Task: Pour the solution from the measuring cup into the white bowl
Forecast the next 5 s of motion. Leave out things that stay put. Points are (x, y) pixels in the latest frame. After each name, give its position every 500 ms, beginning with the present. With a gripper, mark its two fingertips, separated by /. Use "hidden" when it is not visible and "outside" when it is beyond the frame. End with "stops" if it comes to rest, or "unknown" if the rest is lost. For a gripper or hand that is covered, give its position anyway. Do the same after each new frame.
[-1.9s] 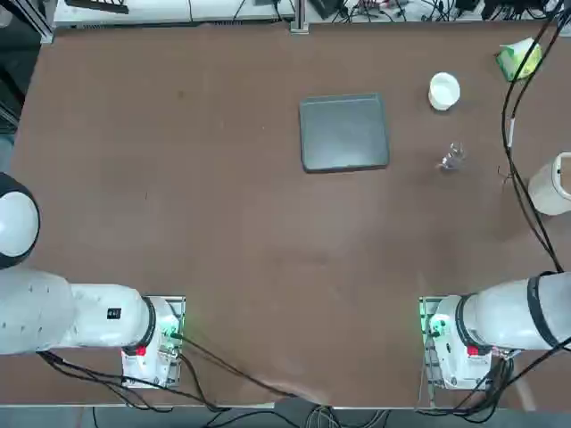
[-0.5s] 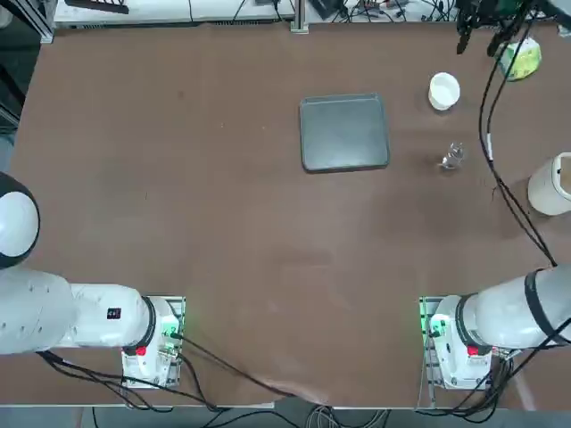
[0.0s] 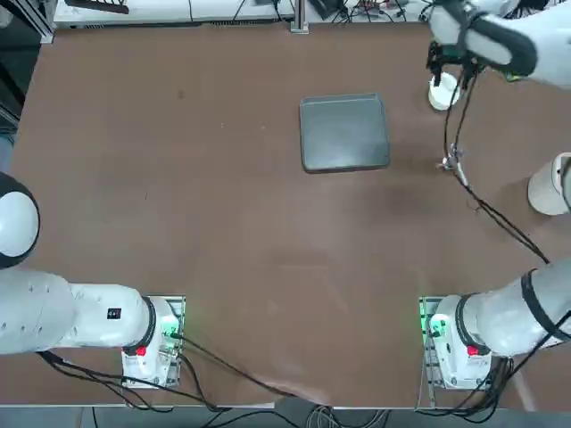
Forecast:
clear measuring cup: (453, 157) (453, 157) (453, 157) (453, 157) (453, 157) (453, 157) (453, 157) (453, 157) (454, 154) (453, 144) (451, 128)
right gripper: (436, 86)/(465, 88) (440, 116)/(459, 105) (435, 141)/(452, 122) (440, 153)/(454, 133) (446, 163)/(459, 141) (449, 170)/(462, 147) (451, 171)/(462, 148) (451, 170)/(460, 150) (453, 167)/(459, 149) (453, 157)/(458, 139) (451, 142)/(455, 124)

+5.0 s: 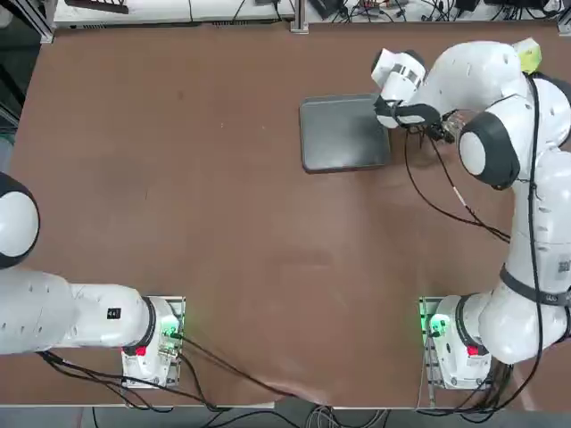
clear measuring cup: (451, 128) hidden hidden hidden hidden (437, 83) (436, 85) (435, 85) (437, 83) (440, 80) (441, 77)
right gripper: (451, 142)/(455, 124) (447, 114)/(450, 96) (438, 100)/(440, 82) (438, 96)/(437, 78) (441, 92)/(435, 74) (443, 92)/(434, 75) (441, 94)/(430, 77) (439, 95)/(428, 78) (441, 93)/(431, 74) (443, 90)/(434, 70) (443, 88)/(436, 66)

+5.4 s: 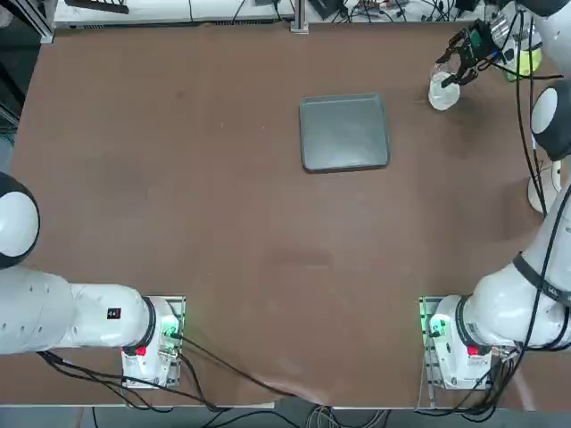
clear measuring cup: (443, 74) (453, 74) (458, 75) (458, 76) (453, 80) (458, 103) (463, 126) (464, 142) (462, 147) (461, 151) (460, 153)
right gripper: (443, 86)/(437, 63) (449, 90)/(445, 65) (455, 90)/(451, 65) (459, 90)/(451, 69) (458, 91)/(449, 72) (460, 117)/(456, 97) (464, 141)/(463, 120) (466, 154)/(466, 135) (465, 157)/(465, 139) (464, 162)/(464, 143) (463, 164)/(464, 143)

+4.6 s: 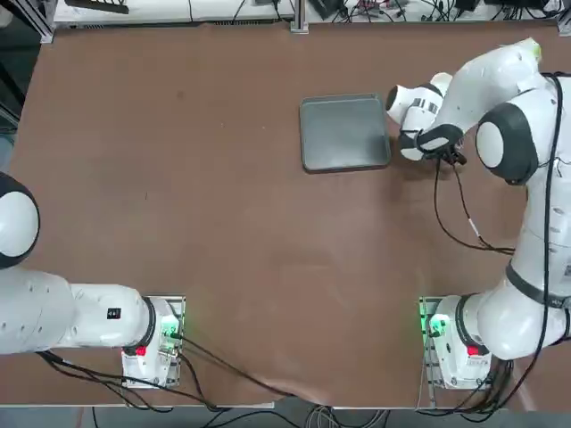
right gripper: (464, 163)/(464, 144) (462, 164)/(465, 143) (457, 165)/(462, 140) (449, 163)/(455, 136) (449, 141)/(458, 117) (464, 108)/(479, 92) (463, 83)/(489, 74) (466, 66)/(496, 60) (472, 51)/(501, 46) (476, 29)/(509, 28) (481, 31)/(513, 27)

